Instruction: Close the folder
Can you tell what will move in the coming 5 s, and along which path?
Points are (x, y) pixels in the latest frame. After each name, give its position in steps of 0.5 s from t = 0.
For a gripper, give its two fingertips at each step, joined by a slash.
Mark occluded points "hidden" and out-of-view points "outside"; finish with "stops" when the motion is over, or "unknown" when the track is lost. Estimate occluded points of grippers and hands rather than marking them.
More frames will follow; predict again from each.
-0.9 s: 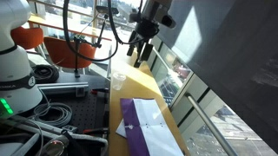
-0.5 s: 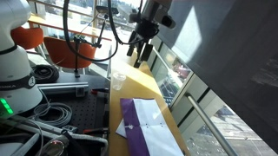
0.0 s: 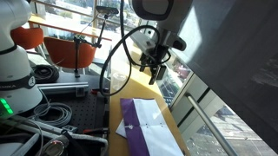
purple folder: (146, 127) (146, 127) (146, 127) (146, 127) (146, 127) (146, 127) (147, 126) (149, 124) (151, 121) (160, 128) (158, 122)
gripper: (151, 84)/(142, 73) (173, 112)/(163, 97) (185, 139)/(175, 121) (186, 154)/(176, 135) outside/(174, 148) outside/(171, 150) outside/(171, 152) (177, 151)/(177, 151) (188, 138)/(188, 138) (200, 113)/(200, 113) (194, 103)/(194, 103)

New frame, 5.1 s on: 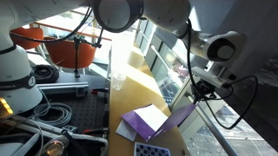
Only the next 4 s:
purple folder: (158, 121) (164, 128) (162, 131) (157, 129) (152, 128) (149, 128) (147, 128) stops
gripper: (195, 104)/(194, 104) (200, 111)/(200, 111) (188, 107)/(188, 107) (178, 106)/(178, 106) (176, 107)/(172, 105) (188, 104)/(175, 98) (186, 101)/(174, 92) (168, 87)/(160, 79) (151, 78)/(146, 70)

